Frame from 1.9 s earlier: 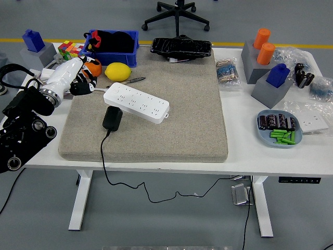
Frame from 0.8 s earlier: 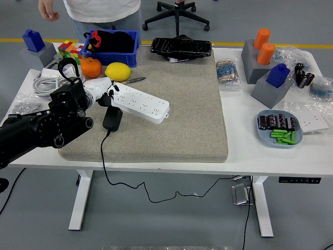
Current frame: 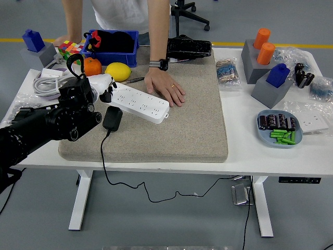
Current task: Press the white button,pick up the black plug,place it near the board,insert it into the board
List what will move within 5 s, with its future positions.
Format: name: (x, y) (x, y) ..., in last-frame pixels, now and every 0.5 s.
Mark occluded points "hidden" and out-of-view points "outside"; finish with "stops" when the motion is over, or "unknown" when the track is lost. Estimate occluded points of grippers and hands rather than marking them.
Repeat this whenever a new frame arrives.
white power strip: (136, 103) (136, 103) (136, 103) (136, 103) (137, 103) (138, 103) (138, 103) (142, 105) stops
white and black robot hand: (111, 87) (111, 88) (111, 90) (110, 91) (111, 92) (113, 92) (114, 92) (119, 90) (123, 80) (113, 67) (114, 84)

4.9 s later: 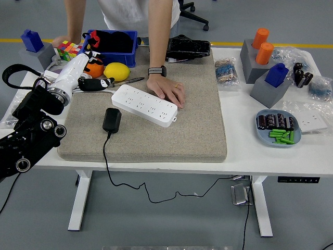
black plug adapter: (112, 120) (112, 120) (112, 120) (112, 120) (112, 120) (112, 120) (115, 118) (120, 114) (126, 106) (133, 105) (135, 104)
white and black robot hand: (114, 79) (112, 103) (120, 113) (126, 122) (127, 125) (125, 127) (126, 124) (130, 121) (136, 115) (142, 114) (144, 113)

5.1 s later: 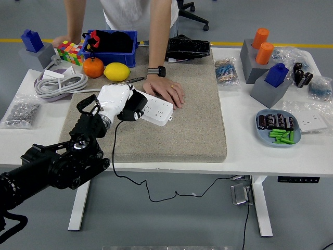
white and black robot hand: (143, 113) (139, 113) (138, 113) (138, 114) (138, 113) (137, 116) (137, 118) (139, 117) (144, 112) (151, 103) (143, 96)

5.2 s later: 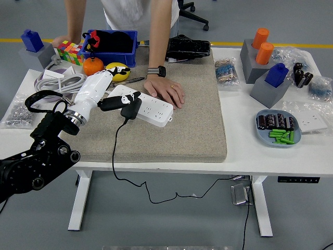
white and black robot hand: (140, 93) (130, 111) (133, 116) (131, 118) (130, 118) (131, 118) (135, 114) (138, 107) (127, 86) (62, 59) (19, 59)

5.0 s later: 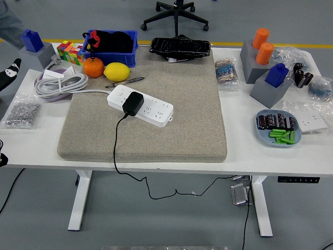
white and black robot hand: (19, 59) (16, 55) stops

